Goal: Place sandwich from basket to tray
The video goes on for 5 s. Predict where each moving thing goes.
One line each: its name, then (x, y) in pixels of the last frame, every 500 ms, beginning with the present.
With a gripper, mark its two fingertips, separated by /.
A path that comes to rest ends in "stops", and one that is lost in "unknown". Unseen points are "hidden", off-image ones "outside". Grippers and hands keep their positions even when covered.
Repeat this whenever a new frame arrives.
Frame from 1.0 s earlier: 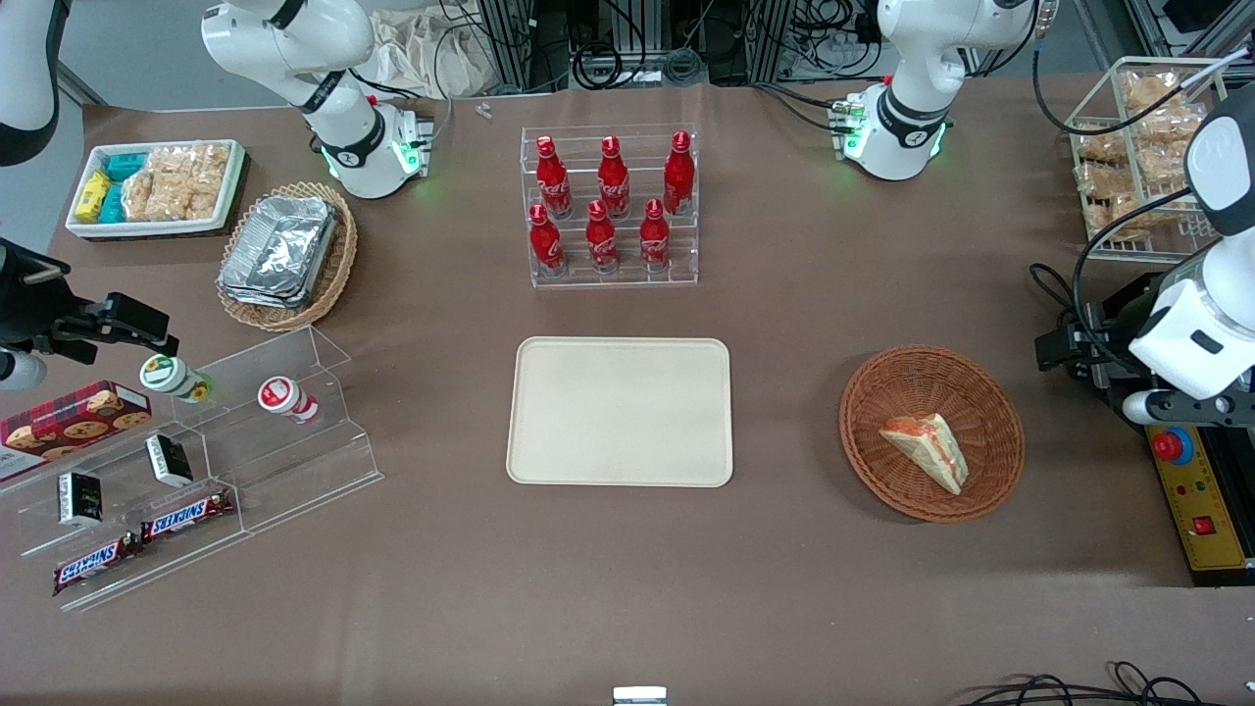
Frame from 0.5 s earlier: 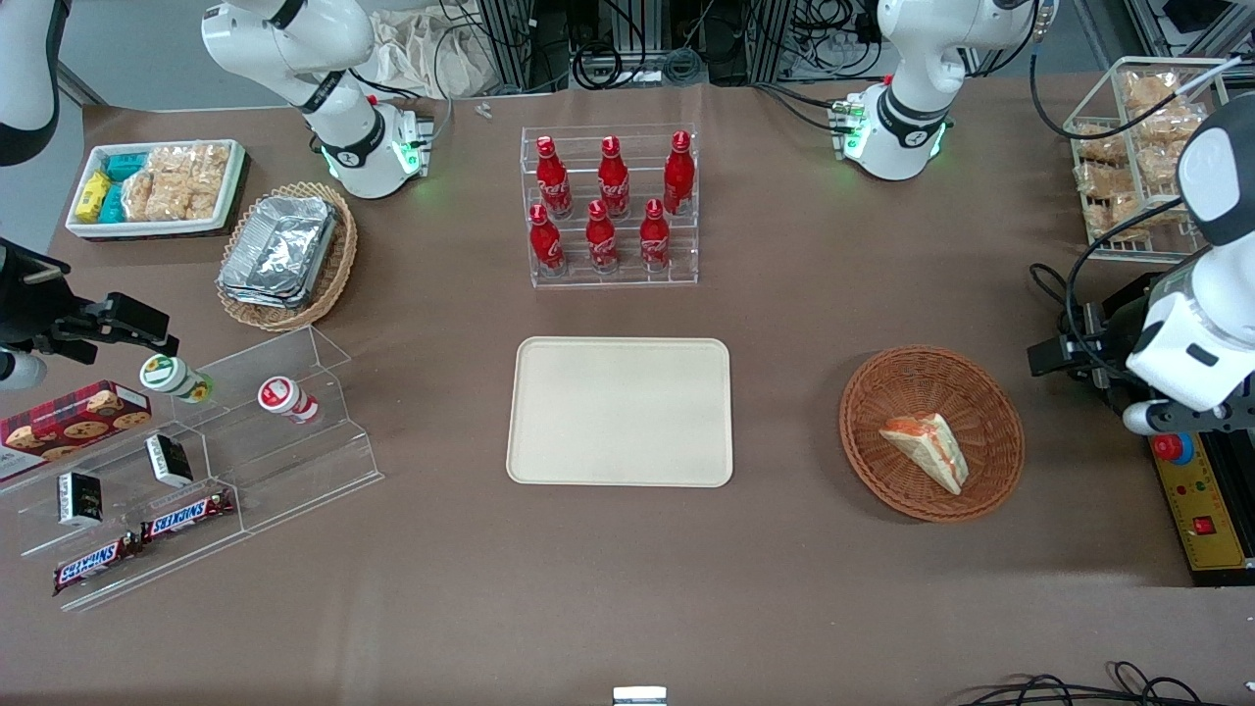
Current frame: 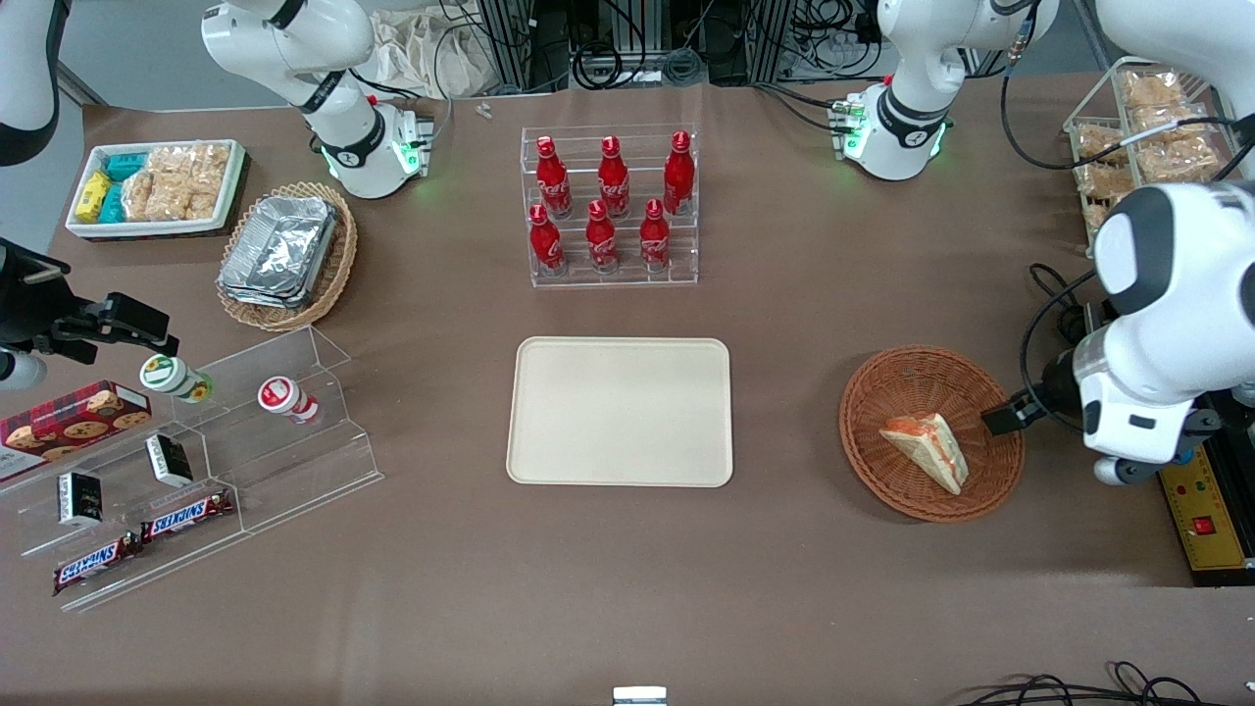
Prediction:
triangular sandwich: (928, 449) (928, 449) (928, 449) (928, 449) (928, 449) (928, 449) (940, 444) (961, 422) (895, 415) (768, 401) (715, 398)
gripper: (995, 430)/(1049, 396) (969, 444)/(1013, 408) (937, 456)/(977, 420) (931, 452)/(971, 417) (922, 457)/(960, 422) (921, 455)/(937, 437) (937, 448)/(947, 437) (982, 419)/(992, 409) (880, 401)/(893, 394) (751, 398)/(764, 394) (707, 385)/(719, 383)

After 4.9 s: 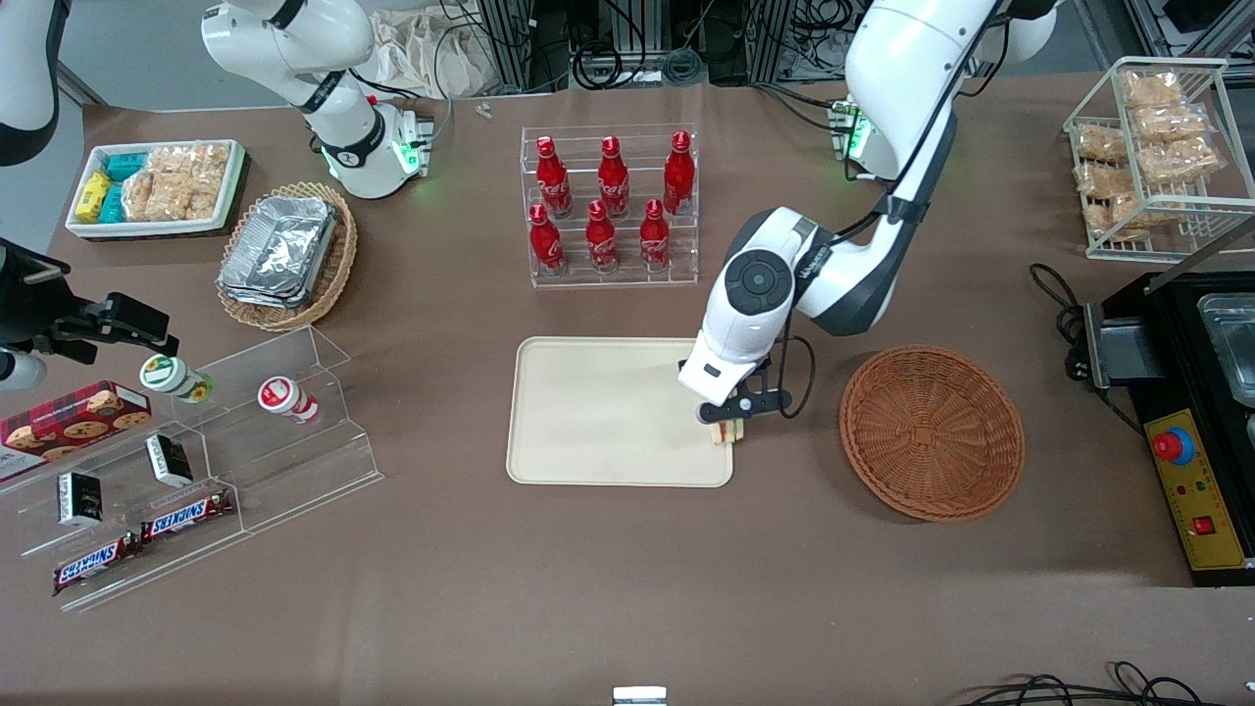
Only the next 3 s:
gripper: (712, 389)/(724, 386) (693, 381)/(704, 380) (690, 388)/(703, 386) (683, 406)/(731, 396) (758, 410)/(813, 389) (862, 366)/(923, 348) (939, 346)/(1003, 335)

